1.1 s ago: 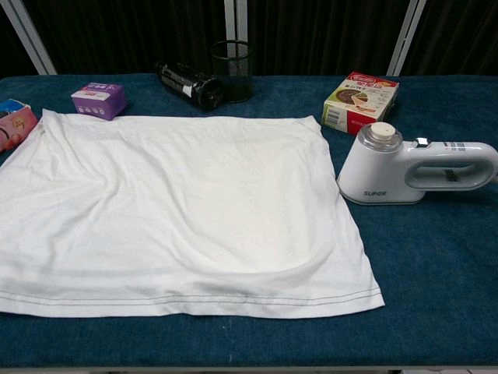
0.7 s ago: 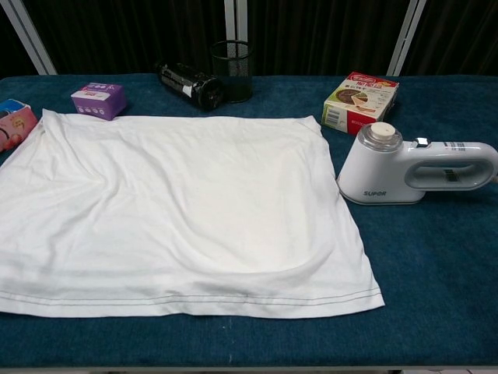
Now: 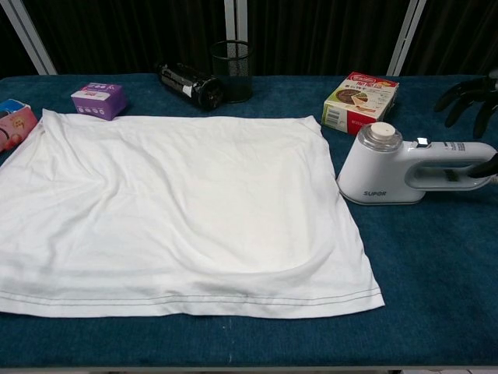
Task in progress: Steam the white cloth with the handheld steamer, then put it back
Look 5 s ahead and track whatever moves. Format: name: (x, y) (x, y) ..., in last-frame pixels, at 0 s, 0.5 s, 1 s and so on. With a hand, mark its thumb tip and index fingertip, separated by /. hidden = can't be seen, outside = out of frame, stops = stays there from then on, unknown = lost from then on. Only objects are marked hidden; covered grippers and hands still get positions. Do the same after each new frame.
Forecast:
white handheld steamer: (412, 166) (412, 166) (413, 166) (414, 168) (416, 170) (418, 170) (413, 155) (398, 118) (374, 99) (337, 131) (293, 165)
left robot hand: outside outside outside outside outside outside outside outside (51, 192)/(89, 149) (73, 188)/(108, 172) (78, 194)/(111, 179)
right robot hand: (468, 174)/(436, 109) (445, 181)/(424, 137) (441, 191)/(423, 147) (439, 198)/(427, 160) (436, 204)/(431, 171) (432, 205)/(431, 172) (421, 185)/(421, 154) (400, 140)/(404, 116) (376, 122)/(382, 97) (340, 150)/(343, 127) (299, 181)/(298, 159)

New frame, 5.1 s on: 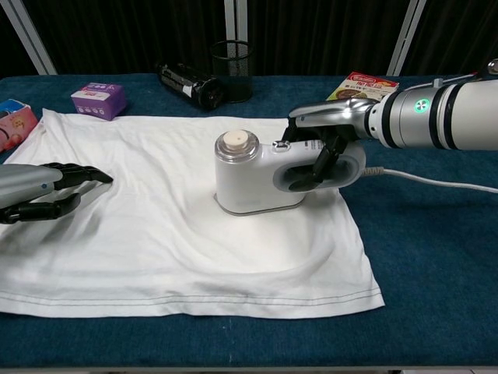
white handheld steamer: (285, 171) (280, 216) (300, 160) (299, 141) (313, 181) (342, 202) (319, 199) (287, 181) (320, 148) (392, 145) (442, 169)
left robot hand: (79, 196)/(112, 180) (75, 197)/(109, 181) (78, 193)/(112, 177) (79, 192)/(112, 175) (79, 189)/(113, 172) (79, 182)/(113, 165) (77, 179)/(112, 162) (77, 179)/(113, 163) (75, 173)/(110, 156) (41, 153)/(70, 127) (0, 136)/(19, 97)
right robot hand: (290, 187)/(289, 165) (289, 231)/(284, 209) (307, 182)/(306, 159) (300, 157)/(304, 139) (320, 199)/(319, 179) (353, 224)/(348, 202) (329, 220)/(325, 199) (294, 201)/(293, 180) (323, 168)/(326, 148) (397, 164)/(399, 143) (460, 189)/(441, 144)

